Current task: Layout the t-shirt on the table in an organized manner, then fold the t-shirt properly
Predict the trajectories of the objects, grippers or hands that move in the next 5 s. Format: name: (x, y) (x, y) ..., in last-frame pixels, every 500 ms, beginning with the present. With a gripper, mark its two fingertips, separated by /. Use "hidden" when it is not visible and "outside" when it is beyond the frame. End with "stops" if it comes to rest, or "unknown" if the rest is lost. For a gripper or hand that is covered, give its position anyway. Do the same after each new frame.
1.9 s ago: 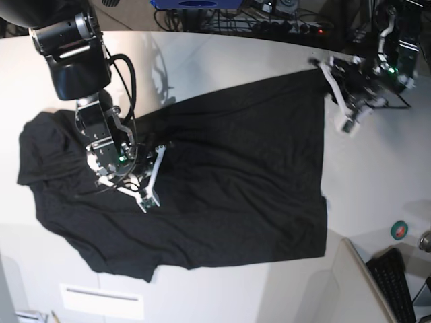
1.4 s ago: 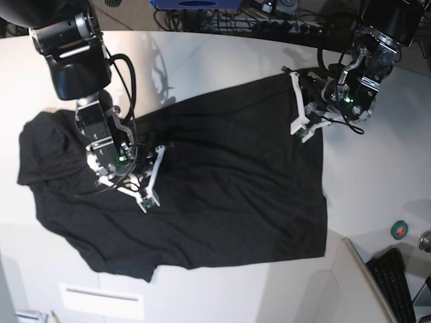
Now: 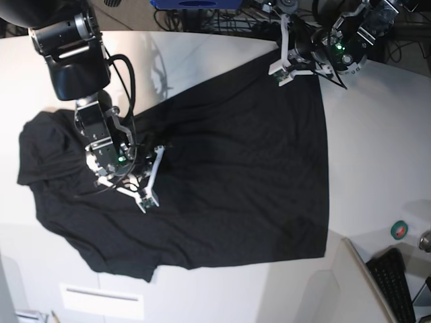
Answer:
black t-shirt: (191, 176) (192, 175) (192, 173) (189, 175) (177, 189) (175, 188) (175, 188) (175, 188) (174, 188) (172, 182) (172, 165)
robot's left gripper: (279, 44)/(279, 44) (310, 76)/(310, 76) (291, 54)/(290, 54) (287, 47)/(287, 47) (320, 137)/(320, 137) (290, 167)/(290, 167) (355, 153)/(354, 153) (380, 110)/(363, 106) (376, 105)/(357, 102) (348, 123)/(329, 116) (356, 128)/(337, 121)
robot's right gripper: (146, 177)/(146, 177) (146, 177)/(146, 177) (146, 177)/(146, 177) (146, 177)/(146, 177) (137, 184)/(137, 184) (61, 189)/(61, 189) (70, 148)/(49, 148) (99, 140)/(76, 144) (89, 121)/(89, 121) (82, 63)/(81, 63) (37, 58)/(35, 59)

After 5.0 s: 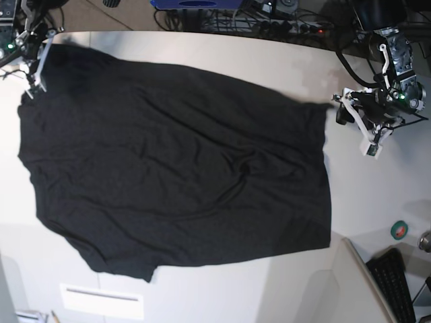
robot's left gripper: (356, 128)/(337, 121) (347, 125)/(329, 118) (298, 116)/(298, 116) (303, 116)/(303, 116) (329, 115)/(329, 115) (332, 116)/(332, 116) (337, 125)/(337, 125) (355, 125)/(355, 125) (360, 115)/(360, 115) (384, 71)/(369, 70) (366, 88)/(344, 94)
robot's right gripper: (37, 58)/(35, 59) (27, 90)/(22, 91) (35, 84)/(35, 84) (0, 73)/(0, 73) (12, 89)/(2, 87) (32, 72)/(15, 68) (38, 74)/(19, 68) (41, 76)/(23, 69) (58, 79)/(42, 75) (52, 74)/(51, 74) (51, 74)/(51, 74)

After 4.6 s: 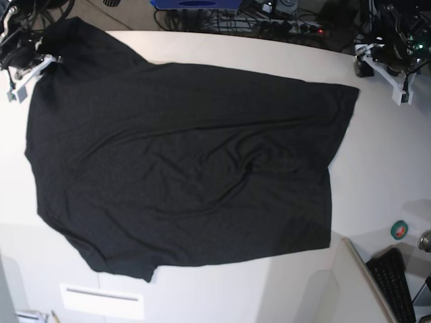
black t-shirt: (177, 159) (177, 159) (178, 157) (180, 155) (182, 153) (185, 152) (189, 139) (190, 156) (191, 167) stops
robot's left gripper: (385, 74)/(357, 74) (364, 92)/(343, 98) (347, 95)/(347, 96) (370, 98)/(369, 98) (343, 148)/(342, 147) (373, 58)/(371, 58) (379, 41)/(378, 41) (374, 94)/(372, 94) (364, 119)/(363, 118) (358, 127)/(357, 127) (361, 136)/(360, 136)
robot's right gripper: (52, 74)/(51, 74) (51, 74)/(51, 74) (52, 75)/(51, 75) (32, 83)/(32, 83) (16, 114)/(15, 114) (12, 87)/(12, 87) (15, 84)/(14, 84) (19, 125)/(19, 125) (44, 157)/(44, 157) (45, 171)/(44, 171) (45, 173)/(44, 173)

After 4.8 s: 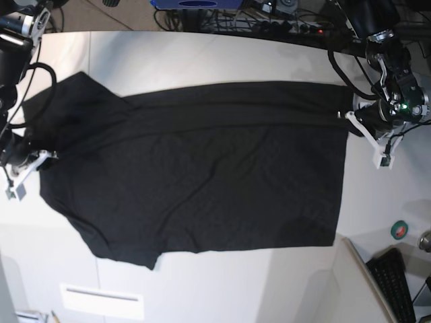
robot's left gripper: (360, 132)/(359, 132) (367, 138)/(359, 138) (415, 106)/(386, 120) (407, 90)/(385, 101) (401, 89)/(392, 94) (400, 89)/(391, 94) (392, 93)/(382, 97) (379, 87)/(369, 91) (362, 88)/(343, 94) (356, 94)/(335, 104) (341, 102)/(335, 106)
robot's right gripper: (46, 170)/(45, 170) (38, 178)/(26, 174) (20, 117)/(5, 108) (30, 109)/(16, 99) (32, 116)/(23, 110) (25, 131)/(24, 131) (43, 194)/(42, 193) (53, 218)/(43, 210) (28, 160)/(11, 147) (35, 115)/(22, 100) (41, 120)/(31, 105)

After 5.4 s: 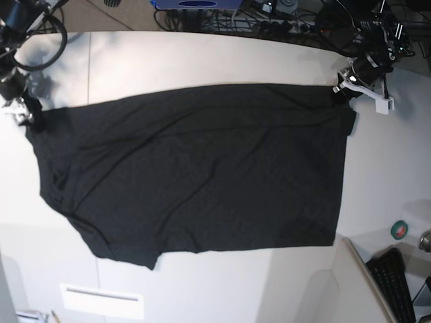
black t-shirt: (194, 171) (196, 169) (201, 187) (204, 151) (205, 128) (207, 124) stops
robot's left gripper: (337, 101)/(337, 101) (347, 101)/(346, 102) (386, 159)/(385, 159) (379, 96)/(378, 96) (377, 89)/(376, 90) (383, 95)/(382, 95) (421, 87)/(399, 98) (376, 131)/(376, 131) (367, 120)/(367, 120) (364, 116)/(364, 116) (364, 116)/(364, 116)
robot's right gripper: (38, 130)/(31, 114) (36, 127)/(36, 127) (12, 155)/(12, 154) (35, 91)/(34, 90) (39, 70)/(39, 69) (48, 62)/(46, 60) outside (74, 168)/(56, 174) (104, 179)/(87, 187) (98, 188)/(81, 195) (85, 194)/(80, 195)

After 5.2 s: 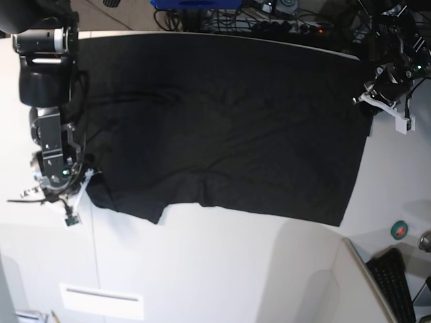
robot's left gripper: (364, 116)/(364, 116) (364, 115)/(363, 115) (358, 107)/(357, 107) (358, 106)/(358, 106) (358, 106)/(358, 106) (358, 105)/(358, 105) (359, 105)/(359, 105) (359, 105)/(359, 105) (360, 104)/(360, 104) (398, 158)/(378, 164) (365, 195)/(343, 205)
robot's right gripper: (69, 199)/(65, 200) (111, 174)/(110, 175) (90, 185)/(89, 185) (58, 186)/(57, 186) (63, 201)/(63, 201) (101, 195)/(85, 202) (97, 201)/(84, 207) (86, 200)/(86, 200) (80, 212)/(80, 212) (79, 211)/(79, 211) (78, 209)/(77, 209)

